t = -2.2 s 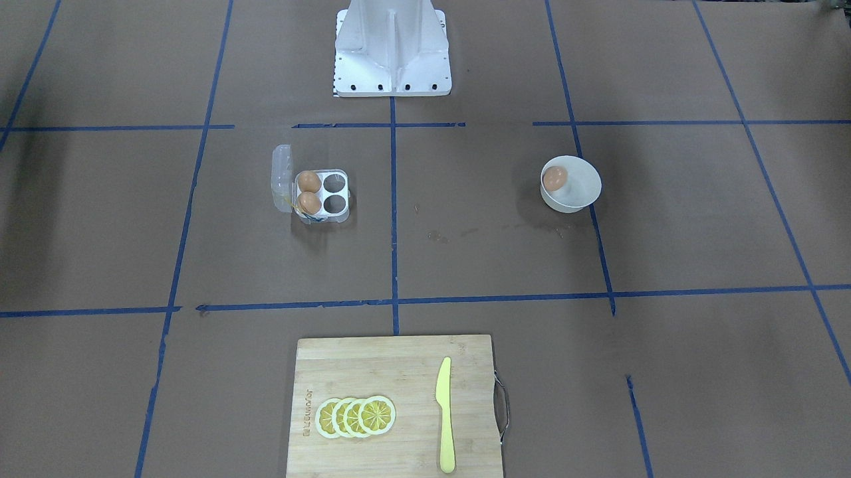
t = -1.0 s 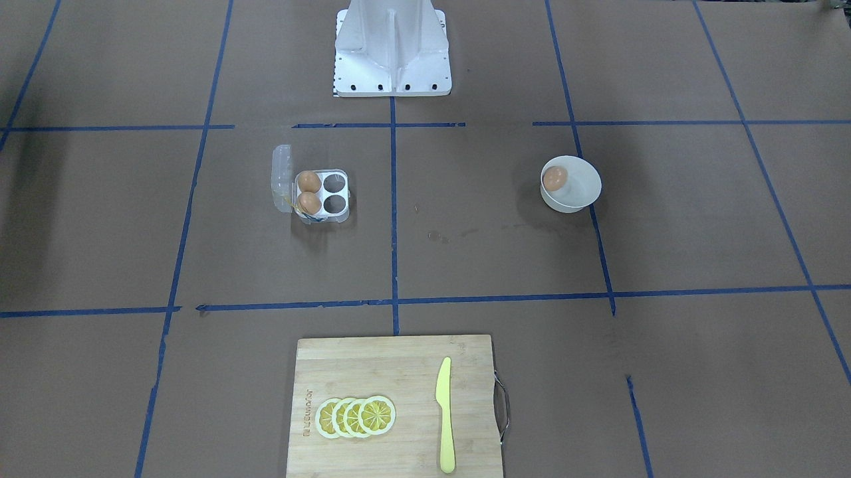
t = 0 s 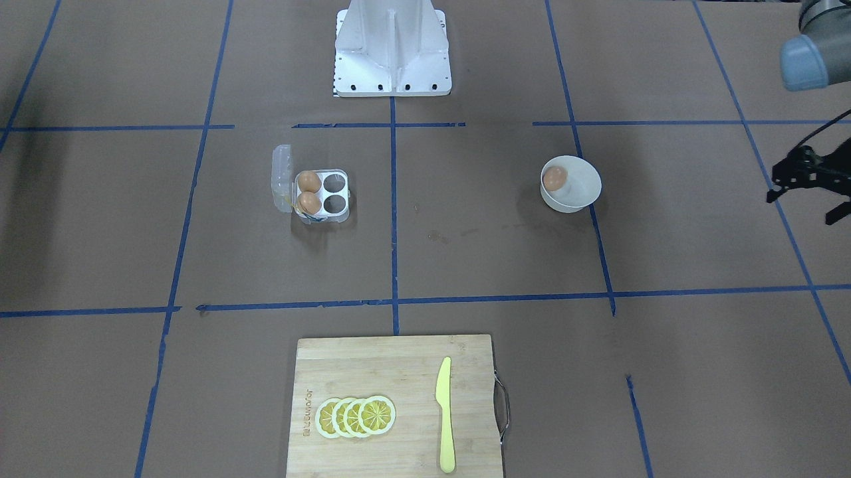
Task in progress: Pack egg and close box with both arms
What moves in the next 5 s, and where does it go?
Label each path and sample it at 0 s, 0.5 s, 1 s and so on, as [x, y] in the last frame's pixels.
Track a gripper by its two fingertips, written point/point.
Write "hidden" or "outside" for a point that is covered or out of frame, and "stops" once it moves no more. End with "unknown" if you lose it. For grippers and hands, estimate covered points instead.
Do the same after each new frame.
robot's left gripper: [828, 220]/[774, 200] [706, 215]/[662, 187] [635, 208]/[600, 177] [611, 201]/[584, 175] [596, 196]/[572, 173] [584, 192]/[561, 170] [583, 194]/[560, 172] [580, 195]/[557, 173] [577, 195]/[554, 173] stops

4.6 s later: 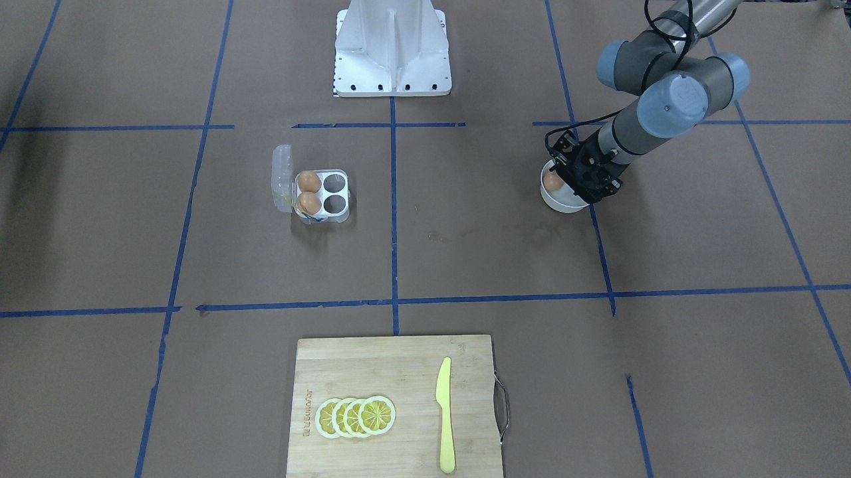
brown egg: [555, 181] [555, 181] [555, 182] [556, 184] [564, 184] [578, 184] [530, 194] [427, 189] [370, 187] [353, 185] [336, 184]
robot's left gripper: [574, 193]/[552, 171] [571, 191]/[549, 170] [569, 192]/[549, 171] [568, 194]/[548, 174] [568, 191]/[553, 176] [586, 191]/[569, 176] [540, 201]/[519, 186] [426, 192]/[405, 178] [362, 192]/[342, 177] [338, 192]/[318, 178] [337, 192]/[317, 178]

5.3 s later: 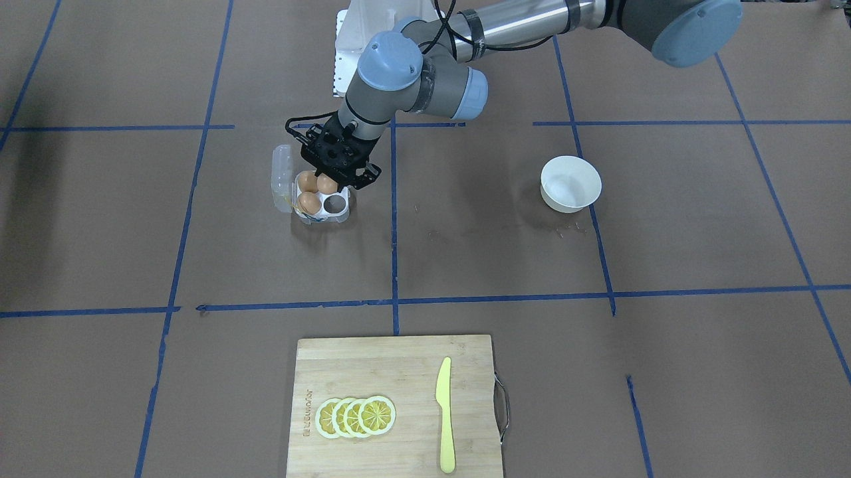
robot's left gripper: [337, 191]/[317, 177] [338, 188]/[316, 172] [346, 186]/[313, 163] [401, 193]/[365, 168] [493, 225]/[455, 198] [565, 246]/[525, 218] [585, 250]/[544, 222] [589, 252]/[548, 224] [658, 263]/[614, 235] [793, 262]/[736, 235] outside
robot's right gripper: outside outside outside outside [69, 234]/[31, 237] [193, 224]/[192, 224] [268, 212]/[268, 212] [308, 199]/[308, 199] [211, 234]/[211, 234] [60, 246]/[29, 248] outside

